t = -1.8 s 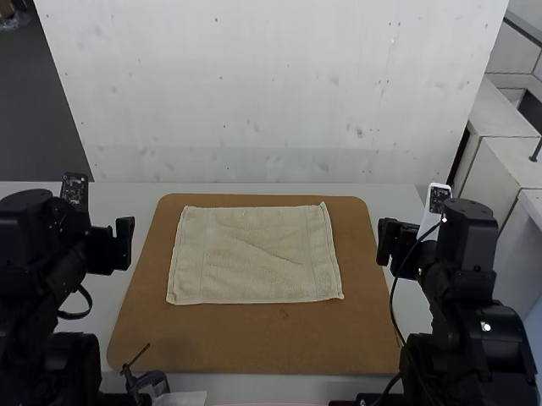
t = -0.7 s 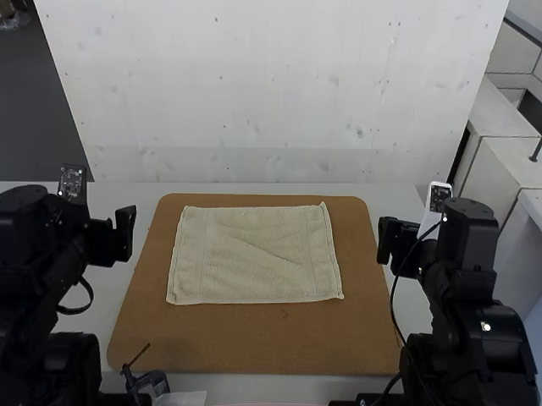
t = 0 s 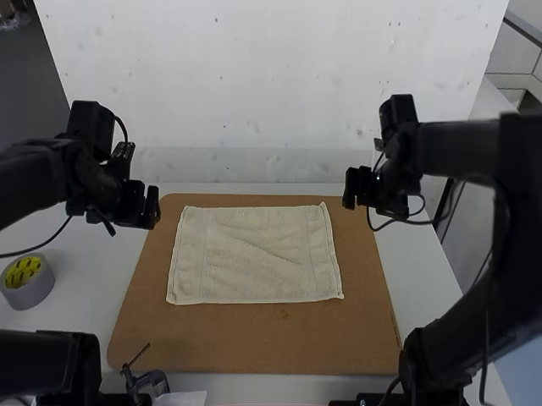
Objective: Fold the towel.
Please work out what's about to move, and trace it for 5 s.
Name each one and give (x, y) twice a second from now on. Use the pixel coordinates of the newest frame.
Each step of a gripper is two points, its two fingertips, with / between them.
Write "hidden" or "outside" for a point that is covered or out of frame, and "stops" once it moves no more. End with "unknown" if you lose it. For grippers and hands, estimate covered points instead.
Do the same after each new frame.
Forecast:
beige towel: (255, 254) (255, 254) (255, 254) (255, 254) (255, 252) (256, 243) (257, 233) (257, 226) (257, 237) (257, 248) (257, 254)
left gripper: (141, 218)/(158, 217) (144, 201)/(161, 200) (153, 205)/(171, 208) (165, 207)/(182, 212) (182, 200)/(193, 205) (185, 188)/(193, 192) (188, 177)/(193, 179) (189, 177)/(192, 179) (182, 207)/(185, 209) (174, 236)/(178, 237) (175, 255)/(179, 256)
right gripper: (346, 206)/(362, 204) (313, 211)/(329, 206) (318, 212)/(327, 209) (321, 212)/(324, 212) (321, 210)/(324, 210) (319, 196)/(323, 196) (318, 183)/(322, 183) (320, 181)/(324, 181) (325, 209)/(329, 209) (330, 230)/(334, 229) (329, 236)/(334, 235)

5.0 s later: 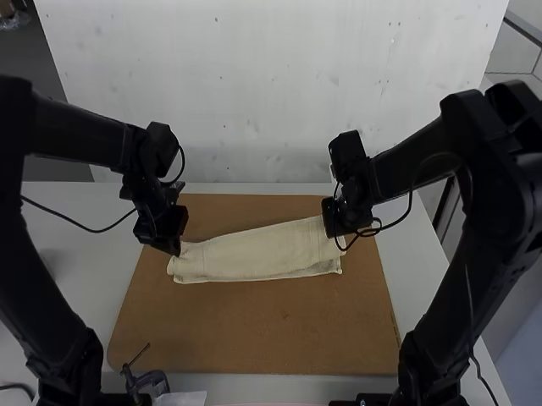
beige towel: (257, 254) (257, 258) (257, 259) (257, 260) (262, 259) (296, 254) (315, 250) (313, 248) (308, 247) (300, 247) (297, 247)
left gripper: (175, 255)/(179, 256) (178, 251)/(181, 253) (171, 225)/(184, 229) (163, 201)/(180, 204) (157, 191)/(174, 193) (154, 191)/(171, 192) (149, 189)/(166, 190) (144, 186)/(161, 187) (139, 186)/(156, 187) (135, 187)/(152, 187) (131, 188)/(148, 189)
right gripper: (329, 236)/(334, 235) (328, 244)/(332, 243) (327, 249)/(340, 245) (329, 257)/(339, 254) (335, 261)/(340, 260) (367, 247)/(371, 246) (366, 232)/(370, 232) (332, 223)/(336, 223) (303, 227)/(307, 226) (277, 239)/(281, 237) (259, 241)/(272, 238)

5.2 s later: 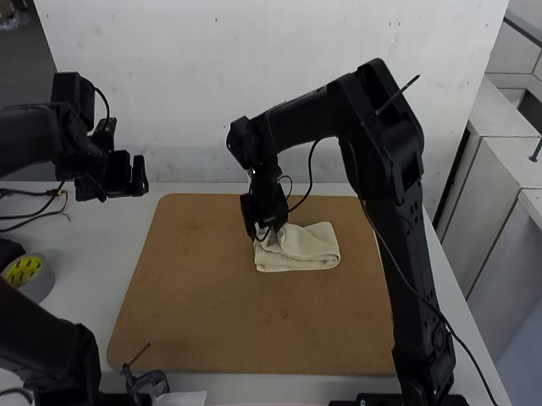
left gripper: (130, 189)/(147, 190) (130, 189)/(148, 190) (132, 192)/(150, 193) (132, 190)/(150, 191) (132, 190)/(150, 191) (132, 192)/(150, 193) (131, 193)/(150, 194) (129, 188)/(148, 189) (126, 179)/(146, 180) (124, 178)/(146, 178) (120, 191)/(143, 190)
right gripper: (253, 239)/(273, 235) (262, 199)/(276, 201) (274, 242)/(279, 241) (261, 244)/(265, 243) (248, 238)/(267, 230) (283, 214)/(301, 209) (319, 190)/(335, 187) (351, 178)/(366, 179) (380, 176)/(396, 180) (387, 184)/(403, 190) (387, 193)/(403, 199)

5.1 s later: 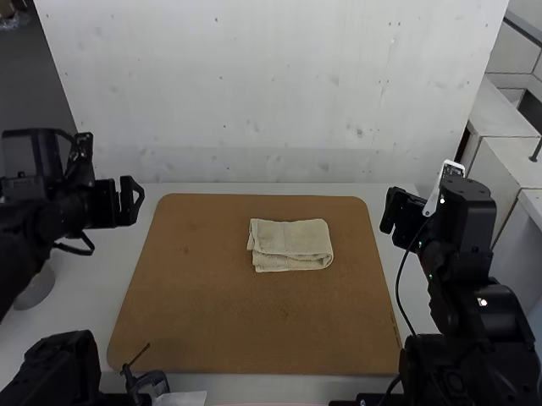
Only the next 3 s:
left gripper: (119, 195)/(142, 193) (120, 207)/(144, 204) (124, 222)/(152, 211) (124, 226)/(151, 213) (124, 231)/(150, 215) stops
right gripper: (387, 195)/(403, 200) (388, 198)/(404, 204) (394, 189)/(411, 196) (389, 201)/(406, 208) (384, 212)/(401, 219) (381, 218)/(398, 224) (377, 224)/(395, 230)

